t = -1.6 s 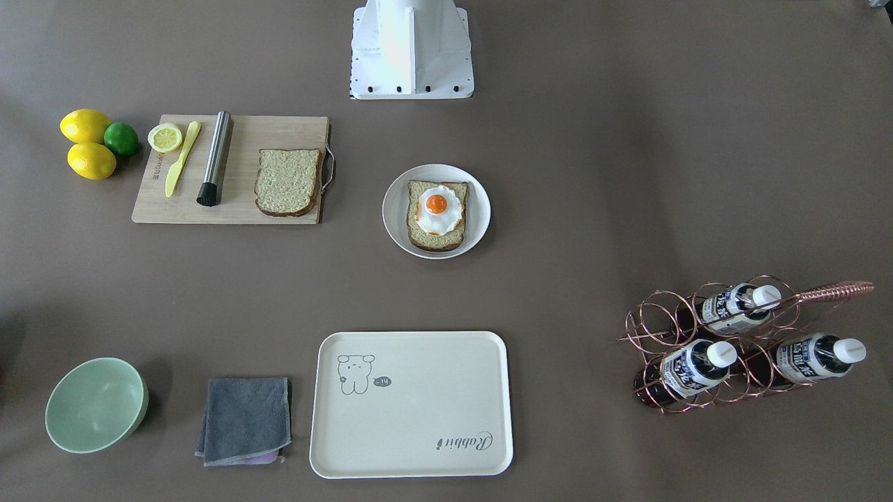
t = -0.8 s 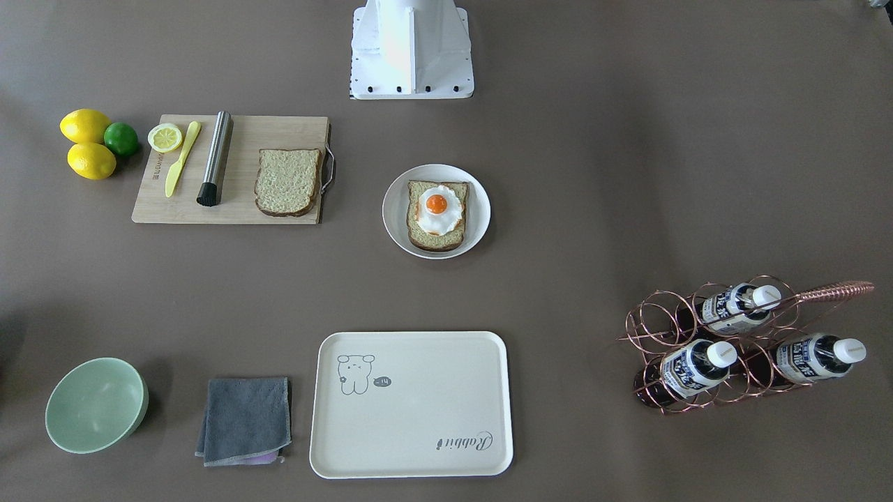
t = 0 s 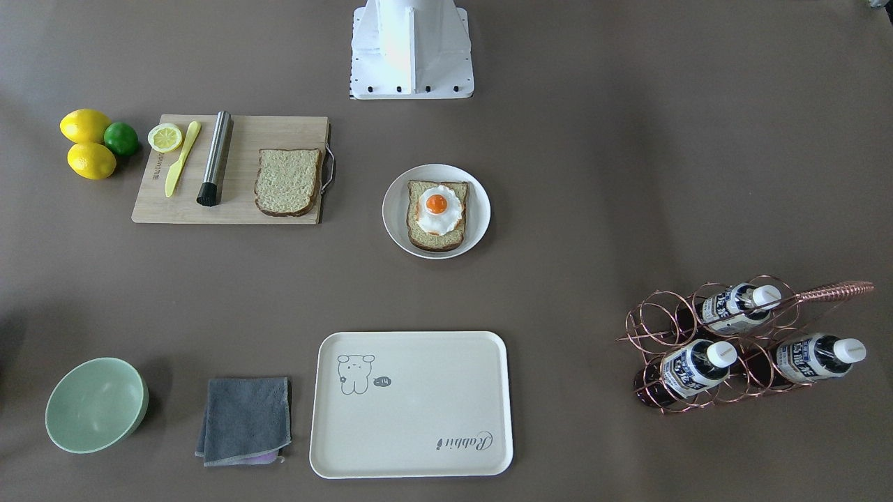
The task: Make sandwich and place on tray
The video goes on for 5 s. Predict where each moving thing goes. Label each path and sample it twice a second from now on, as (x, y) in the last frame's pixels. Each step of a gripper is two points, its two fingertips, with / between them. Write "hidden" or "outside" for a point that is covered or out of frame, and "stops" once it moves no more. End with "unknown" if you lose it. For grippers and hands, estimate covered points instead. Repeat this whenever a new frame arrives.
robot's left gripper: outside outside outside outside outside outside outside stops
robot's right gripper: outside outside outside outside (131, 209)/(75, 216) (245, 190)/(196, 191) (278, 179)/(233, 181) (277, 173)/(242, 177) (277, 177)/(245, 180) (272, 182)/(253, 183) (268, 183)/(260, 183)

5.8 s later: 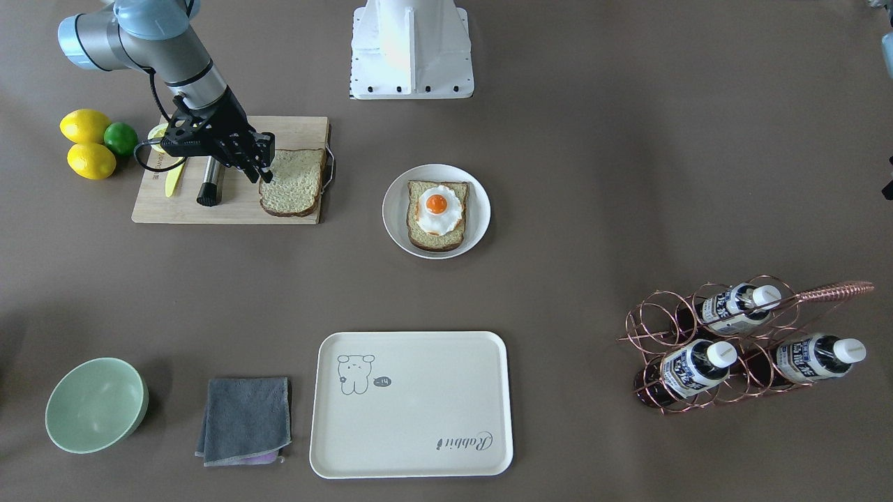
plain bread slice: (292, 183) (295, 182) (298, 182) (309, 179) (338, 170) (369, 164) (410, 168) (440, 173) (443, 181) (446, 189) (447, 195)
robot's right gripper: (272, 182)/(256, 183) (274, 184)/(260, 184) (271, 181)/(271, 181) (284, 165)/(283, 165) (310, 159)/(309, 160) (354, 151)/(353, 151) (408, 153)/(407, 153) (421, 167)/(421, 167) (428, 179)/(427, 179) stops

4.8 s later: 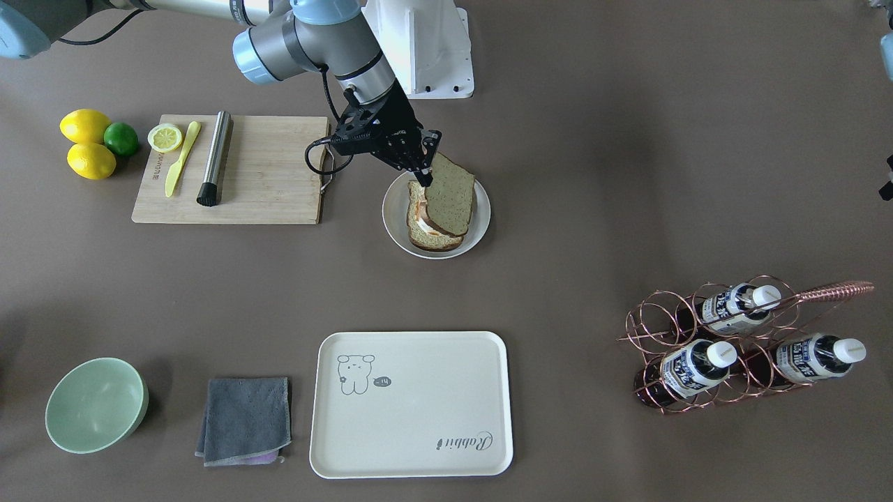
robot's left gripper: outside/(887, 196) outside/(887, 197) outside/(887, 197) outside/(882, 197) outside/(880, 199) outside/(880, 199) outside/(880, 199) outside/(880, 199) outside/(864, 202) (846, 185)/(807, 178) (753, 178)/(715, 174)
robot's right gripper: (429, 184)/(428, 184) (424, 186)/(423, 186) (419, 190)/(418, 190) (414, 199)/(413, 199) (412, 203)/(411, 203) (417, 202)/(402, 203) (429, 193)/(386, 199) (397, 210)/(352, 213) (306, 252)/(255, 251) (154, 259)/(95, 264) outside

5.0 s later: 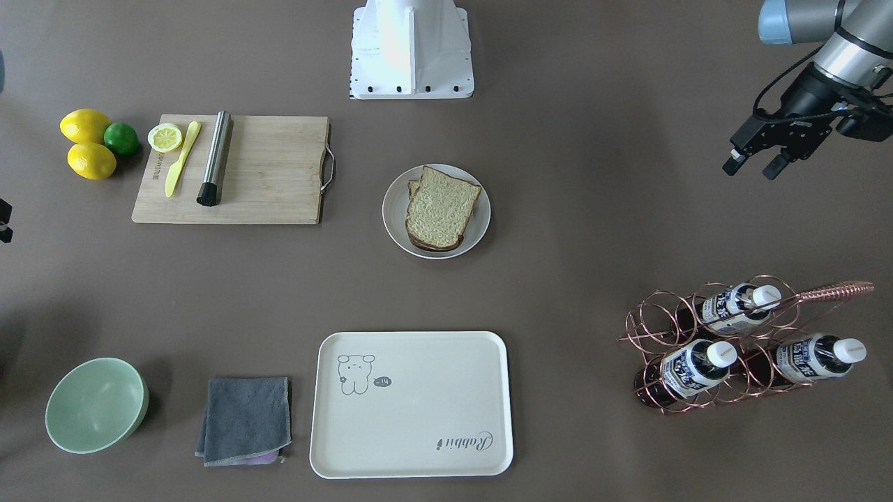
plain bread slice: (442, 209) (442, 209) (442, 209) (442, 209) (442, 209) (440, 210) (439, 210) (437, 212) (435, 215) (424, 269) (412, 325)
white round plate: (437, 212) (437, 212) (437, 212) (437, 212) (436, 212) (435, 212) (434, 212) (433, 214) (431, 217) (420, 269) (408, 323)
bread slice with egg topping: (437, 215) (437, 215) (437, 215) (437, 215) (436, 215) (435, 215) (434, 216) (433, 218) (431, 220) (420, 272) (408, 325)
robot's left gripper: (762, 177)/(724, 173) (635, 192)/(596, 192) (546, 189)/(504, 188) (523, 197)/(487, 196) (505, 201)/(484, 200) (497, 207)/(482, 207) (488, 211)/(487, 211) (484, 211)/(483, 211) (489, 224)/(488, 224) (497, 268)/(496, 268) (475, 323)/(473, 323)
robot's right gripper: (3, 238)/outside outside outside outside outside outside outside outside outside outside outside

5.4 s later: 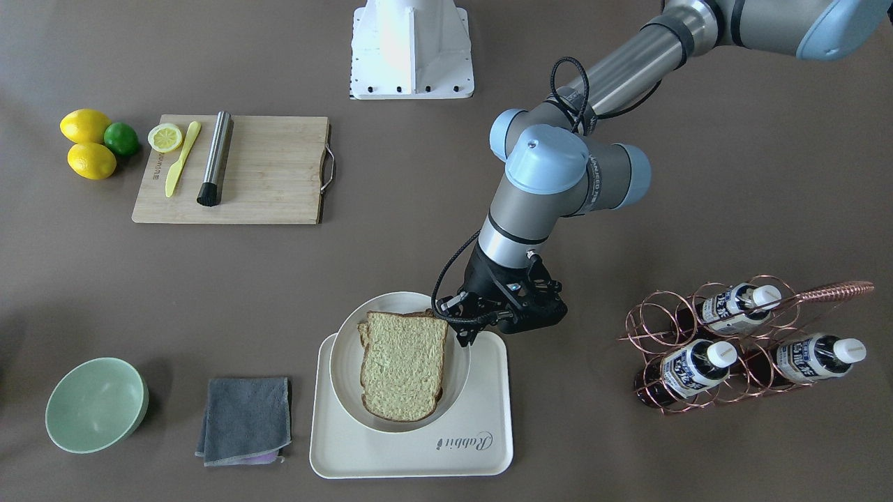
plain bread slice: (403, 365) (402, 403) (413, 415) stops
white round plate: (399, 361) (399, 398) (410, 410) stops
bread slice with egg topping: (399, 364) (398, 399) (409, 410) stops
robot's left gripper: (463, 353)/(462, 354) (471, 384)/(469, 384) (469, 385)/(468, 386) (497, 375)/(462, 378) (560, 290)/(510, 293) (655, 184)/(603, 183) (880, 171)/(816, 165) outside outside outside outside

